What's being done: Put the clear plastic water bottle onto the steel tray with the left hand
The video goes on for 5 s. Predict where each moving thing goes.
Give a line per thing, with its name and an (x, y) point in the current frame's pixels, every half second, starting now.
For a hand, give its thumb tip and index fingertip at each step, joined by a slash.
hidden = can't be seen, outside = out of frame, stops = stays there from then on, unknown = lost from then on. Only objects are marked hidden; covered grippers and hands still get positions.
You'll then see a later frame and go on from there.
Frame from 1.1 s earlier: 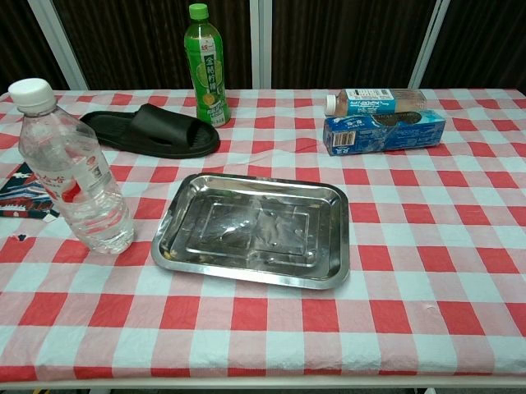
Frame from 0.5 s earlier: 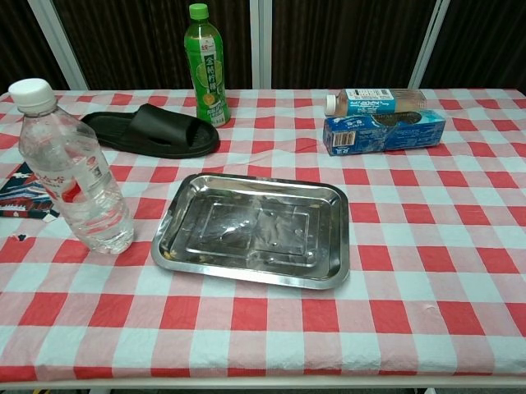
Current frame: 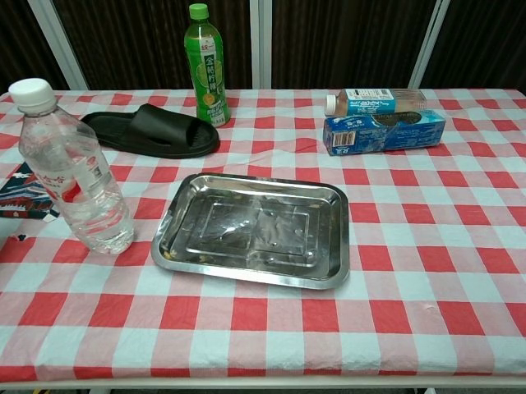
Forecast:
clear plastic water bottle: (73, 171) (75, 170) (80, 170) (73, 137) (95, 39) (98, 71) (121, 91) (140, 79) (118, 62) (122, 83) (163, 116)
left robot hand: outside (60, 189)/(54, 106) (118, 176)/(123, 109) (92, 131)/(82, 94) (106, 6)/(92, 0) (117, 55)/(101, 18) (142, 82)/(124, 35) (159, 66)/(142, 21) (136, 46)/(120, 1) (143, 72)/(125, 25) (187, 114)/(168, 62)

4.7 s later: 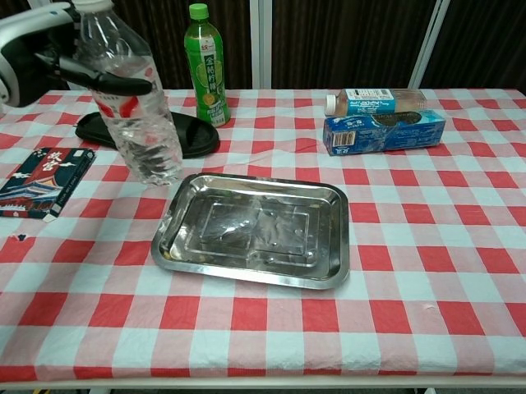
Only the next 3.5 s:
clear plastic water bottle: (131, 95) (184, 129) (195, 147) (200, 152) (201, 156) stops
left robot hand: (152, 87)/(134, 39) (210, 132)/(191, 78) (221, 148)/(205, 94) (219, 152)/(218, 86) (215, 79)/(215, 42) outside outside outside

